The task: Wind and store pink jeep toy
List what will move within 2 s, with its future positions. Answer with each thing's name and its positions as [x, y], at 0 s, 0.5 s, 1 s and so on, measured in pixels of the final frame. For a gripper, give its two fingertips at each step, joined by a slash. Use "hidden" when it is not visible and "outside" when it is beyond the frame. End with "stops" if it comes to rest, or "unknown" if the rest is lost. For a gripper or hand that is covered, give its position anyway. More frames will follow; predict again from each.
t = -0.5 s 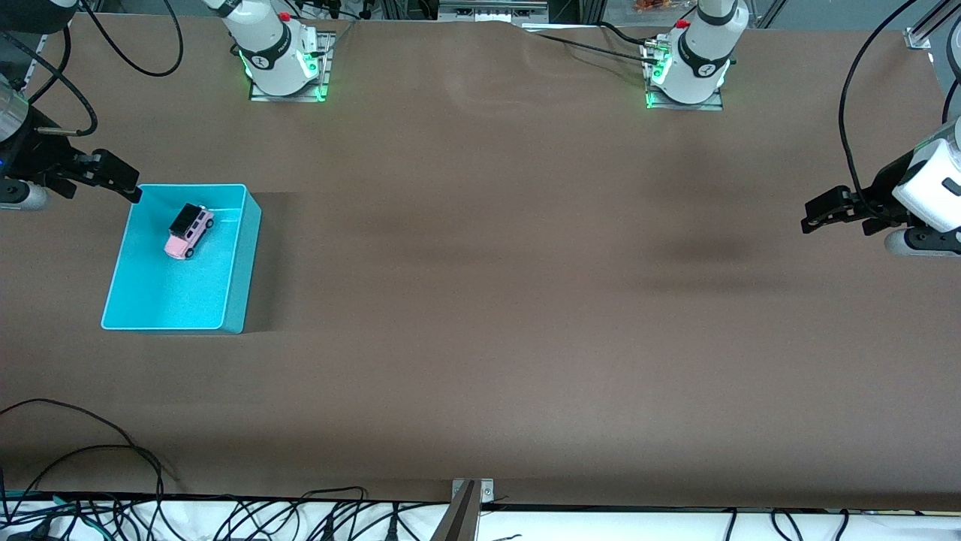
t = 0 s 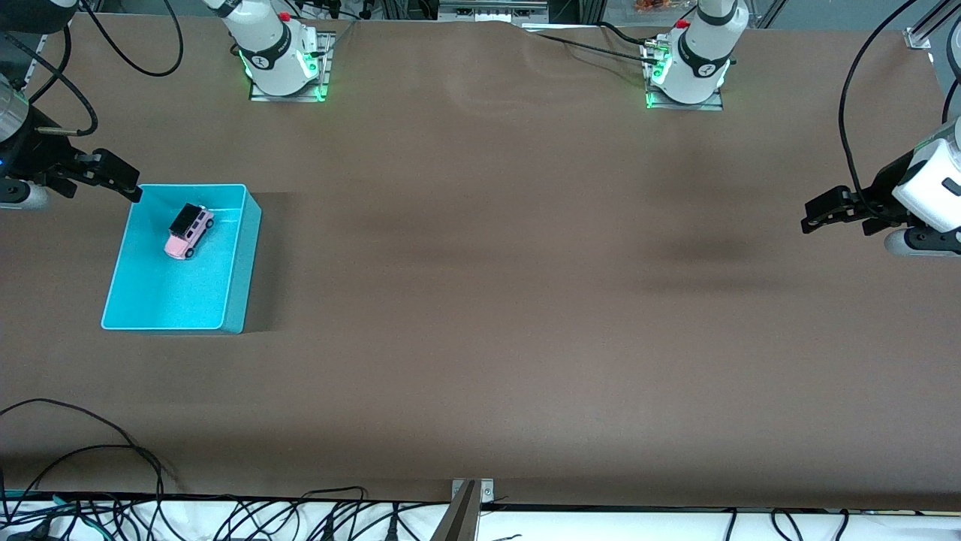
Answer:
robot's right gripper: [75, 192]/[135, 197] [76, 192]/[136, 196] [95, 173]/[157, 175] [109, 165]/[167, 167] [110, 164]/[168, 168]

